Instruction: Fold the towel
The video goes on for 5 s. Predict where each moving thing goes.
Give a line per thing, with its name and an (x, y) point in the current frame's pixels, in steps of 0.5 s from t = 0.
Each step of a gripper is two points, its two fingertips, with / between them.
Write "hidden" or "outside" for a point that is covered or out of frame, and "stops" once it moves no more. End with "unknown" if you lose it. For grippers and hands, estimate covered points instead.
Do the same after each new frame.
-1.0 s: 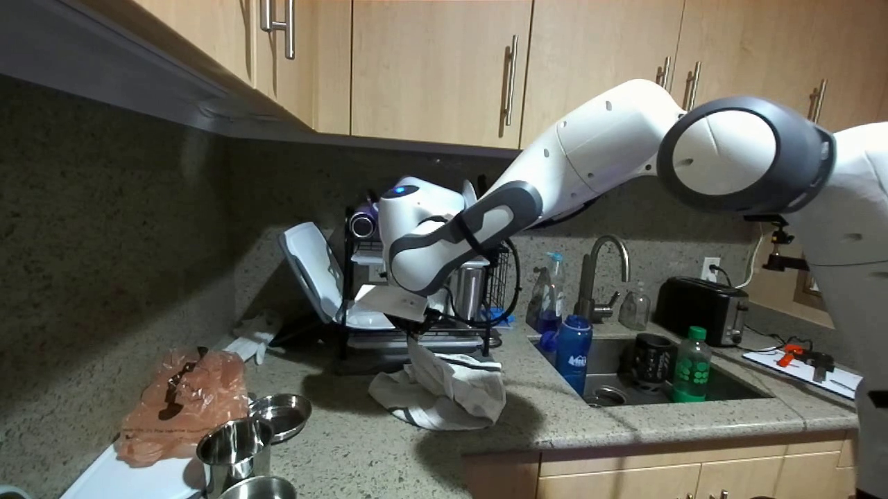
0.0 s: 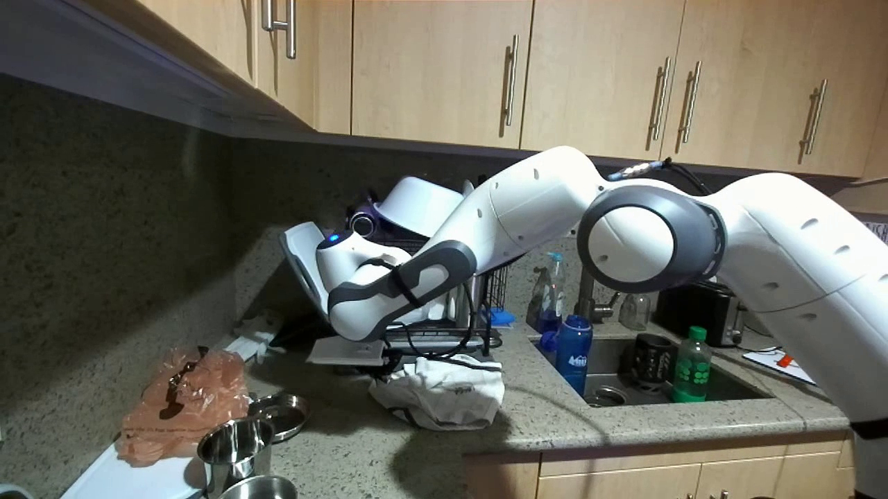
gripper: (383, 384)/(382, 384) (381, 389)/(373, 389) (390, 375)/(361, 375) (413, 369)/(376, 369) (446, 382)/(409, 382) (444, 386)/(409, 380) (448, 394)/(416, 384) (450, 385)/(422, 374) (438, 384)/(426, 379) (431, 381)/(430, 380) (417, 369)/(416, 368)

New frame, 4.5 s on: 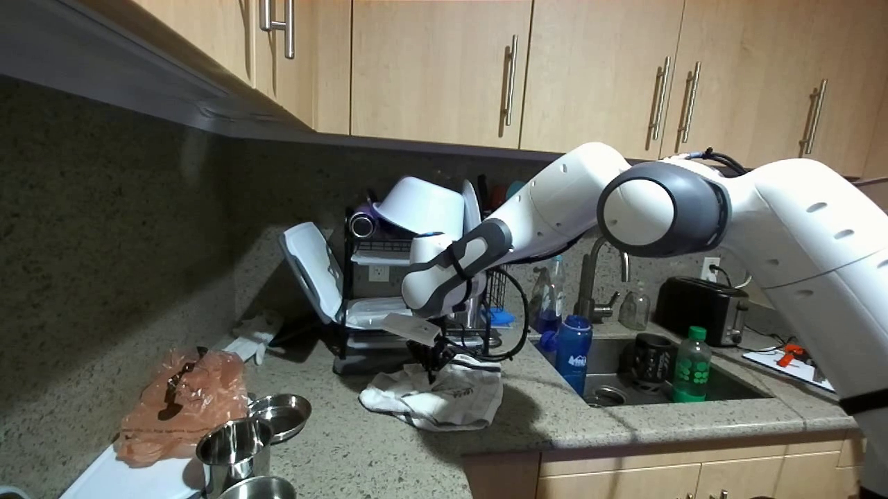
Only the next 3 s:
gripper: (431, 381)/(430, 380) (420, 371)/(418, 370) (397, 346)/(396, 345) (400, 359)/(392, 357) (403, 369)/(376, 362) (409, 369)/(373, 364) (435, 371)/(396, 367)

